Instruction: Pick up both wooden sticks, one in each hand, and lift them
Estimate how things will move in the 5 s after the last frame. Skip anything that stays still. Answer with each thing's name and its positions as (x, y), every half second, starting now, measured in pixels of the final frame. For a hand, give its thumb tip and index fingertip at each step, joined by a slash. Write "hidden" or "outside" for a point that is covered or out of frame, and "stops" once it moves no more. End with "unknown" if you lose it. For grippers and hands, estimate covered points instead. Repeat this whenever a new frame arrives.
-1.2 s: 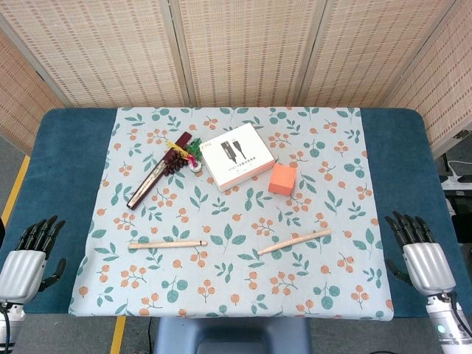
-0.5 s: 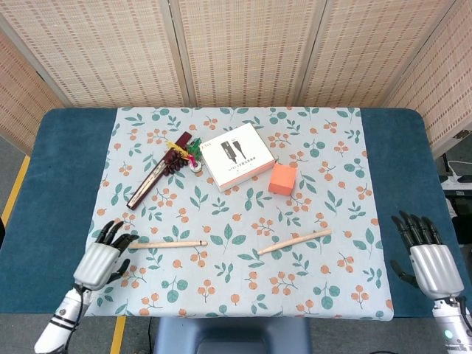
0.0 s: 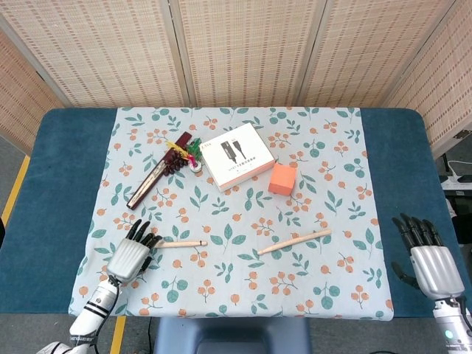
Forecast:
wooden drumstick: (167, 245) (168, 245) (168, 246) (167, 246) (163, 244) (152, 240) (145, 237) (145, 237) (147, 239) (151, 233) (176, 224)
wooden drumstick: (295, 241) (295, 241) (295, 241) (295, 241) (295, 241) (295, 241) (295, 241) (296, 243) (298, 242) (286, 240) (252, 238)
left robot hand: (150, 258)/(161, 237) (151, 253)/(157, 238) (152, 251)/(157, 239) (152, 251)/(156, 239) (146, 250)/(151, 238) (136, 246)/(140, 235) (128, 243)/(132, 232) (128, 244)/(133, 233) (131, 246)/(135, 235) (135, 240)/(139, 229) (158, 231)/(163, 220)
right robot hand: (393, 263)/(393, 218) (395, 264)/(396, 219) (396, 265)/(397, 220) (395, 265)/(396, 220) (382, 265)/(380, 222) (341, 256)/(333, 225) (305, 247)/(295, 228) (308, 244)/(303, 229) (310, 246)/(306, 229) (300, 245)/(298, 230) (265, 243)/(264, 230)

